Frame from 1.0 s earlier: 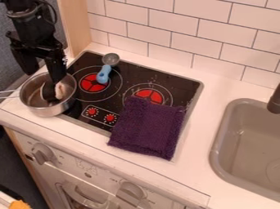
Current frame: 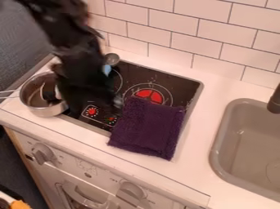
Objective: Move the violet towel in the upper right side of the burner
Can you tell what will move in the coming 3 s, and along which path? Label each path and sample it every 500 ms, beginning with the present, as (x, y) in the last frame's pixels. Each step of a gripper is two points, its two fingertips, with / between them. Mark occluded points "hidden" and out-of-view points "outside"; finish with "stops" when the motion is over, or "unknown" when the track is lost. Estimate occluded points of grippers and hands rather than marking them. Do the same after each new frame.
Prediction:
violet towel: (147, 128) (147, 128) (147, 128) (162, 114) (180, 95) (185, 87) (185, 87)
black robot gripper: (76, 113)/(108, 118) (102, 121)/(135, 128) (116, 127)/(153, 132) (139, 114)/(174, 122) (161, 96)/(192, 104) (168, 80)/(199, 86) (173, 54)/(206, 59)

